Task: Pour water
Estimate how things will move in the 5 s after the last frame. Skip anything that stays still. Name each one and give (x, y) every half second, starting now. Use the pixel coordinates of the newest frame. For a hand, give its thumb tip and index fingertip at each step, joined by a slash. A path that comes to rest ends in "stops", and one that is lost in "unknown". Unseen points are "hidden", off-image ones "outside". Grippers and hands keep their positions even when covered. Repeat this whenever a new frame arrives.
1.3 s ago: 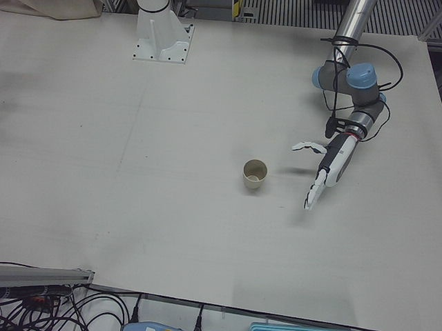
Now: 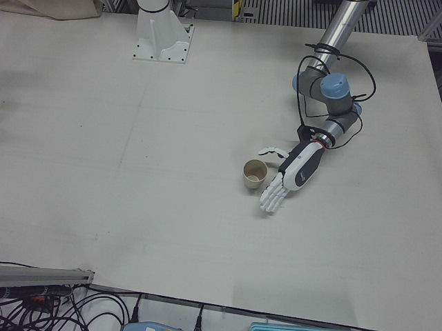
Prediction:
small beige cup: (255, 174) (255, 174) (253, 174) (250, 173) (247, 171) (244, 168) (244, 167) (241, 165) (201, 150) (161, 135) (151, 131)
right robot hand: (259, 153)/(261, 203) (252, 157)/(254, 205) (246, 160)/(244, 193) (242, 160)/(236, 179) (238, 156)/(231, 176) (235, 153)/(229, 173) (235, 152)/(229, 173) (231, 150)/(225, 171) (192, 133)/(184, 155) (153, 116)/(142, 140) (143, 112)/(132, 136)

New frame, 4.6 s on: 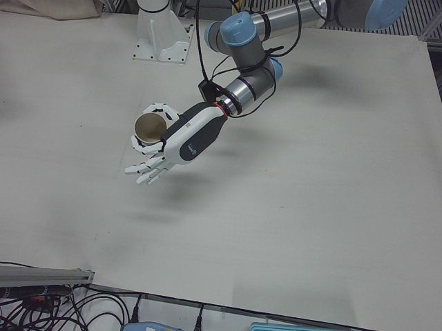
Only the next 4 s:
small beige cup: (152, 131) (151, 131) (147, 129) (141, 121) (138, 114) (177, 129) (212, 143) (236, 152) (256, 159)
large white cup: hidden hidden (21, 74) (34, 74) (46, 74) hidden hidden hidden hidden
right robot hand: (144, 112)/(132, 137) (143, 113)/(131, 136) (140, 110)/(129, 133) (135, 103)/(123, 125) (133, 97)/(120, 120) (170, 113)/(159, 134) (204, 127)/(196, 148) (228, 137)/(221, 157) (248, 146)/(242, 165)
left robot hand: outside outside (29, 60)/(40, 90) (41, 60)/(49, 93) (52, 59)/(57, 96) outside outside outside outside

